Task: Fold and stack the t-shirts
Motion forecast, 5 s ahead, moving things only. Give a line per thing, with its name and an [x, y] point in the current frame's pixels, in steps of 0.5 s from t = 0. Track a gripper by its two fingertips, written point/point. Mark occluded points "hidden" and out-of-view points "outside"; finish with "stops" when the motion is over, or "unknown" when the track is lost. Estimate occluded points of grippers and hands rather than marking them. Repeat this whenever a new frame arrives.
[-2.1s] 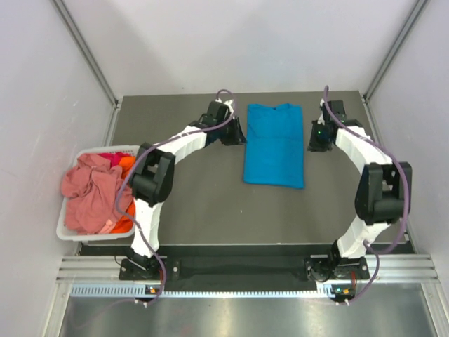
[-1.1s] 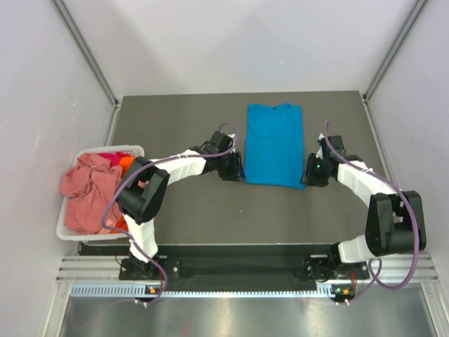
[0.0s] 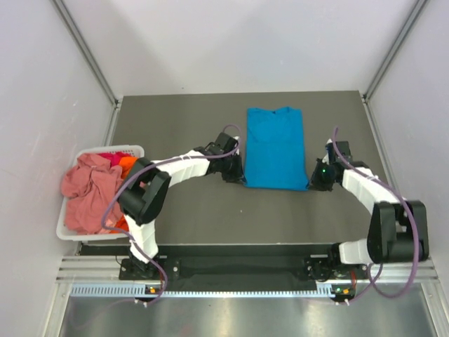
blue t-shirt: [276, 149] [273, 161] [274, 163] [273, 155] [271, 149] stops
robot's left gripper: [246, 183]/[246, 183] [245, 196]/[245, 196] [244, 177]/[244, 177] [242, 137]/[242, 137] [242, 129]/[242, 129] [234, 126]/[237, 126] [247, 130]/[249, 129] [247, 128]/[250, 127] [247, 127]/[250, 126] [226, 118]/[230, 117] [229, 161]/[232, 160]
robot's right gripper: [308, 187]/[308, 187] [319, 193]/[319, 193] [316, 179]/[316, 179] [305, 137]/[305, 137] [296, 127]/[296, 127] [297, 122]/[301, 124] [290, 147]/[292, 148] [290, 143]/[292, 144] [289, 125]/[291, 126] [308, 125]/[311, 126] [295, 154]/[296, 155]

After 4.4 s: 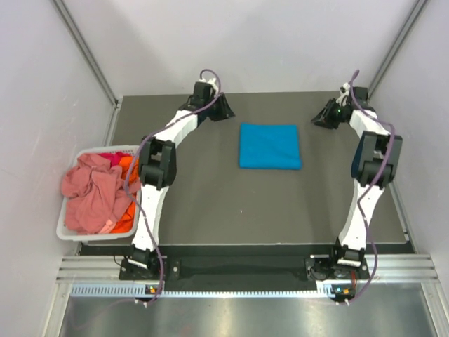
blue t-shirt: [270, 147] [270, 147] [270, 147] [270, 147] [270, 147] [272, 145] [280, 139] [306, 126] [323, 117] [330, 113] [330, 113]
robot's left gripper: [231, 117]/[235, 116] [232, 154]/[235, 154] [234, 161]/[238, 160] [252, 161]/[255, 160] [244, 165]/[248, 164] [230, 160]/[234, 160] [224, 171]/[229, 171] [223, 172]/[228, 172] [223, 171]/[228, 171] [224, 173]/[229, 173] [223, 162]/[228, 162]
robot's right gripper: [310, 122]/[313, 124] [295, 149]/[296, 150] [297, 163]/[298, 164] [298, 155]/[303, 156] [295, 133]/[301, 135] [294, 135]/[295, 135] [304, 126]/[304, 126] [332, 117]/[332, 117] [351, 104]/[351, 104] [353, 100]/[354, 100] [346, 97]/[367, 103]

